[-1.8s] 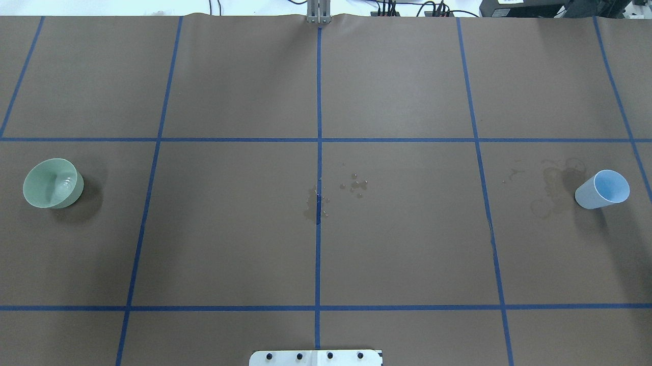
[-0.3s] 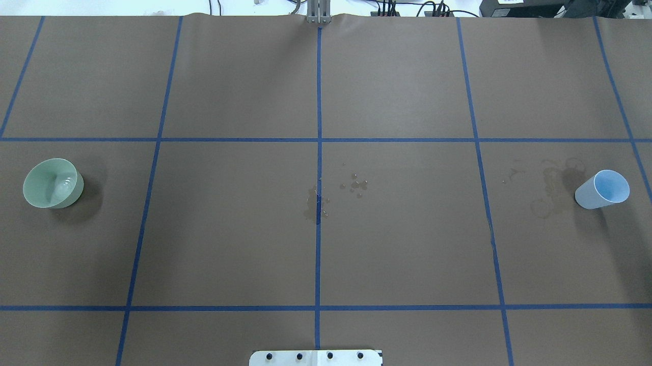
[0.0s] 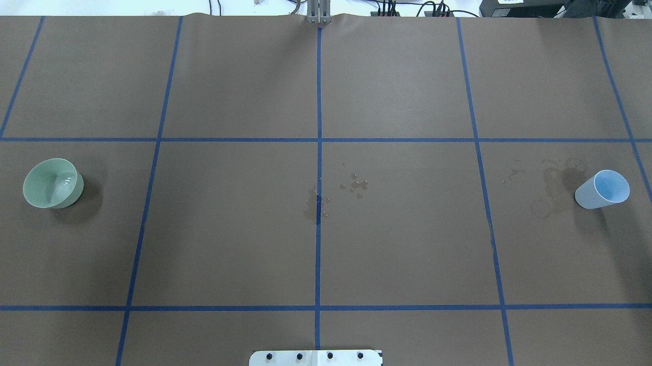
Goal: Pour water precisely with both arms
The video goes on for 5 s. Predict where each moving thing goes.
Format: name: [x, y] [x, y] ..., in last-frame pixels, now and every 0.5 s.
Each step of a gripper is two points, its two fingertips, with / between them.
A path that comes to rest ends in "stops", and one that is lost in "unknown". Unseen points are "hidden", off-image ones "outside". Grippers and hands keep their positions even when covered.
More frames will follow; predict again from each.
pale green bowl: [53, 183] [53, 183] [53, 183] [53, 183] [53, 183] [72, 180] [134, 172] [196, 163] [241, 165] [273, 175] [305, 185]
robot's left gripper: outside outside outside/[10, 188] outside/[26, 179] [6, 178]/[36, 180] [26, 182]/[36, 183] [71, 165]/[72, 165] [210, 168]/[210, 167] [276, 182]/[276, 181] [294, 190]/[294, 190] [296, 194]/[297, 194]

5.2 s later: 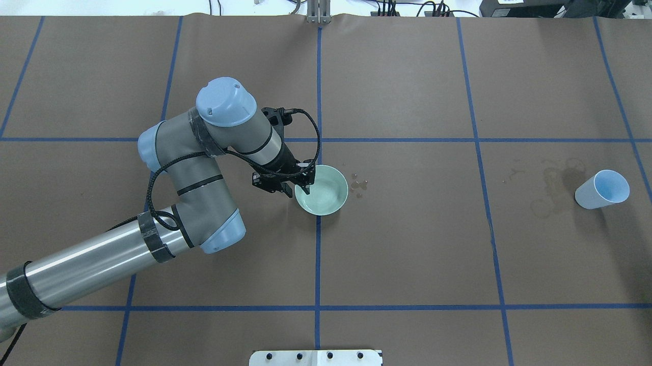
light blue cup: [602, 189] [602, 189] [602, 189] [602, 189] [602, 189] [602, 189] [601, 188] [600, 186] [599, 186] [590, 180] [541, 160]
robot's left gripper: [292, 192]/[305, 190] [285, 176]/[319, 169] [281, 165]/[314, 157] [279, 164]/[312, 156] [278, 163]/[312, 155] [272, 157]/[306, 148] [218, 150]/[252, 142] [170, 146]/[203, 138] [165, 146]/[199, 138] [164, 145]/[197, 138] [122, 145]/[155, 141]
robot's right gripper: outside outside outside outside [650, 199]/outside [628, 201]/[650, 178] [615, 203]/[636, 181] [598, 201]/[618, 180] [584, 198]/[604, 176] [577, 189]/[592, 173] [529, 160]/[549, 147]

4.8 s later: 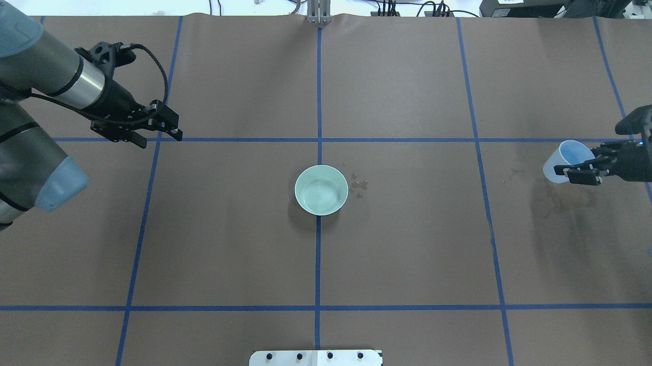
light blue cup: [568, 162] [487, 157] [410, 168] hidden hidden hidden [359, 165] stops
robot's left gripper: [144, 144]/[177, 138] [92, 148]/[124, 147] [82, 149]/[114, 149] [80, 150]/[112, 150] [81, 151]/[112, 151] [81, 151]/[111, 150] [81, 151]/[111, 151] [80, 152]/[110, 151] [76, 155]/[106, 155] [74, 158]/[104, 157] [72, 162]/[102, 161]
robot's right gripper: [551, 168]/[569, 154] [480, 160]/[501, 145] [390, 175]/[416, 162] [352, 185]/[376, 168] [338, 185]/[359, 165] [346, 183]/[360, 158] [352, 176]/[357, 148] [353, 179]/[353, 151] [357, 179]/[353, 151] stops

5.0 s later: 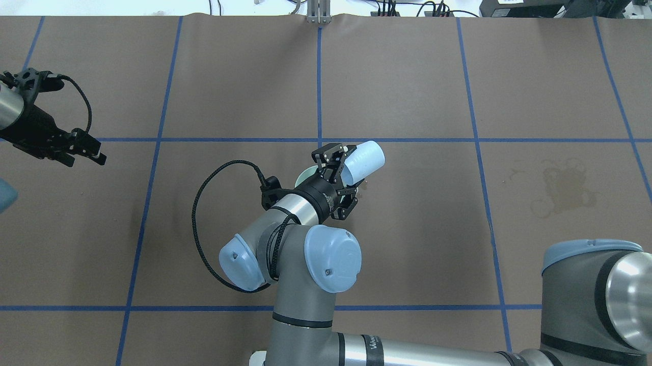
light blue cup: [361, 163] [355, 164] [384, 162] [417, 161] [479, 170] [543, 180] [581, 187] [591, 190] [593, 192] [594, 195] [594, 198]
robot's right gripper: [359, 175]/[352, 148] [349, 176]/[346, 148] [353, 175]/[367, 151] [401, 173]/[429, 158] [460, 178]/[491, 172] [531, 183]/[559, 180] [566, 187]/[594, 186] [574, 190]/[602, 189] [576, 193]/[603, 192] [573, 193]/[610, 195] [573, 193]/[610, 195]

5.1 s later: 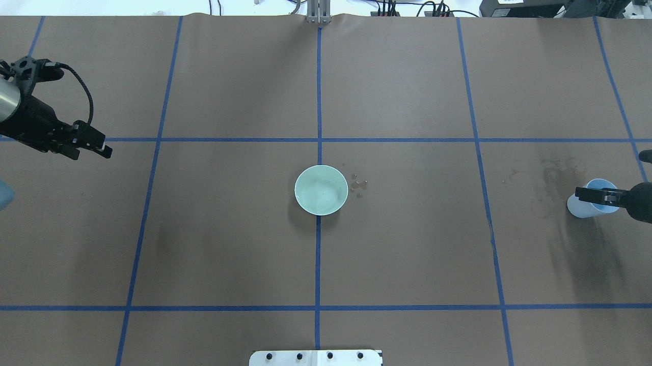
pale green bowl: [321, 190] [321, 190] [321, 190] [321, 190] [322, 191] [308, 192] [233, 184] [130, 192] [69, 195] [56, 194] [49, 194]
robot's left gripper: [78, 155]/[109, 154] [88, 154]/[119, 151] [178, 164]/[210, 158] [264, 186]/[295, 180] [292, 202]/[315, 198] [300, 196]/[301, 196] [210, 189]/[211, 189] [91, 195]/[92, 195] [46, 193]/[47, 193] [29, 190]/[30, 190] [21, 190]/[28, 191]
robot's right gripper: [575, 190]/[612, 193] [599, 171]/[635, 175] [623, 158]/outside outside outside stops

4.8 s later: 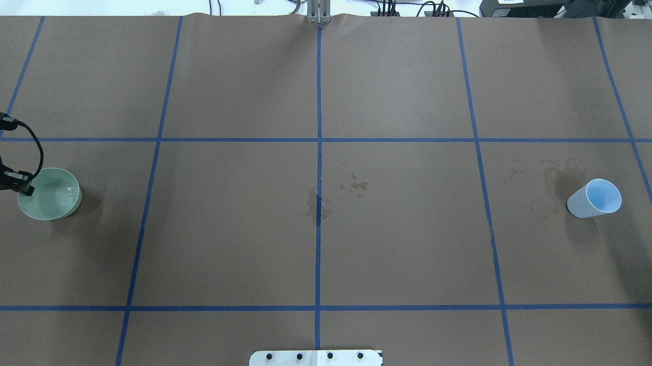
robot's left gripper: [25, 191]/[26, 191] outside/[29, 176] outside outside outside outside outside outside outside outside outside

